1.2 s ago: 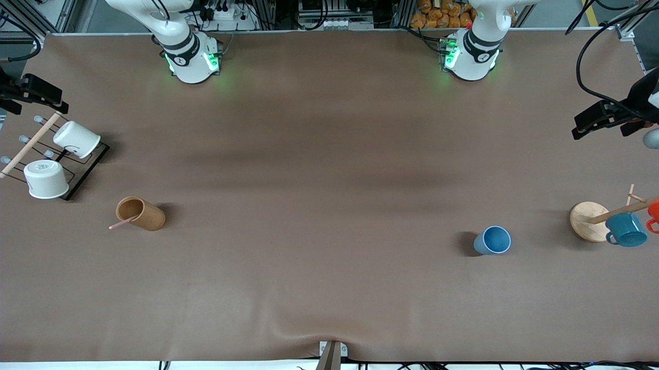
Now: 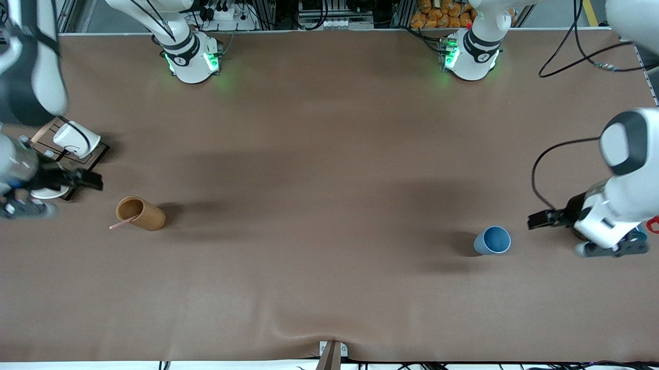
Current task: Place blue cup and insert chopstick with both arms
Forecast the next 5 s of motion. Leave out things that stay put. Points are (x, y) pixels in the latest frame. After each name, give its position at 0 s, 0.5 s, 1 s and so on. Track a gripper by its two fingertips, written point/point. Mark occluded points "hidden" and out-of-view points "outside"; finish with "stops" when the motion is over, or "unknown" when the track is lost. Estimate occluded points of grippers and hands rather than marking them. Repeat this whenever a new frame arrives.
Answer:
blue cup: (492, 240) (492, 240) (491, 240) (466, 236) (391, 203) (331, 170) (312, 156) stops
pink chopstick: (127, 221) (127, 221) (127, 221) (127, 221) (127, 221) (127, 221) (126, 221) (122, 216) (118, 207) (148, 184) (245, 154)
robot's left gripper: (530, 228)/(564, 226) (502, 242)/(531, 240) (501, 239)/(512, 239) (489, 241)/(491, 242) (395, 205)/(396, 205) (336, 159)/(338, 159) (320, 151)/(321, 151) (317, 156)/(329, 154) (343, 157)/(376, 148) (464, 183)/(498, 169) (517, 175)/(556, 164)
robot's right gripper: (62, 190)/(100, 189) (86, 214)/(121, 214) (99, 221)/(132, 222) (106, 224)/(136, 226) (112, 226)/(127, 228) (114, 227)/(129, 228) (119, 226)/(126, 227) (123, 223)/(126, 224) (102, 220)/(105, 220) (127, 198)/(131, 197) (254, 162)/(257, 160)

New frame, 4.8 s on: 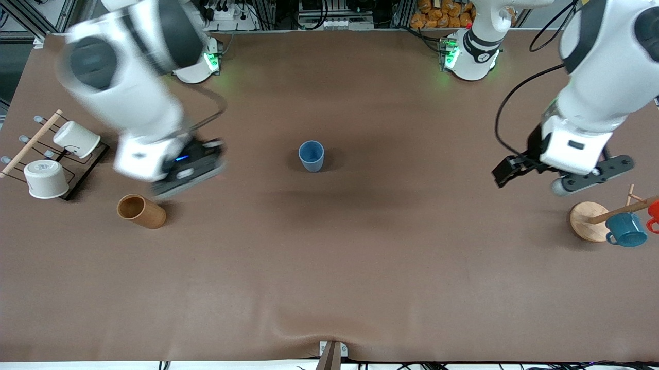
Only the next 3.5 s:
pink chopstick: (214, 154) (291, 153) (311, 148) (315, 153) (316, 159) stops
robot's left gripper: (500, 184)/(536, 170) (554, 167)/(597, 162) (573, 156)/(617, 155) (572, 147)/(618, 147) (573, 147)/(618, 147) (574, 147)/(619, 147) (573, 147)/(619, 146) (576, 141)/(622, 141)
robot's right gripper: (209, 176)/(212, 174) (295, 148)/(297, 146) (317, 140)/(320, 138) (321, 142)/(324, 141) (309, 155)/(322, 147) (240, 162)/(274, 150) (89, 175)/(128, 174) (37, 138)/(78, 138)

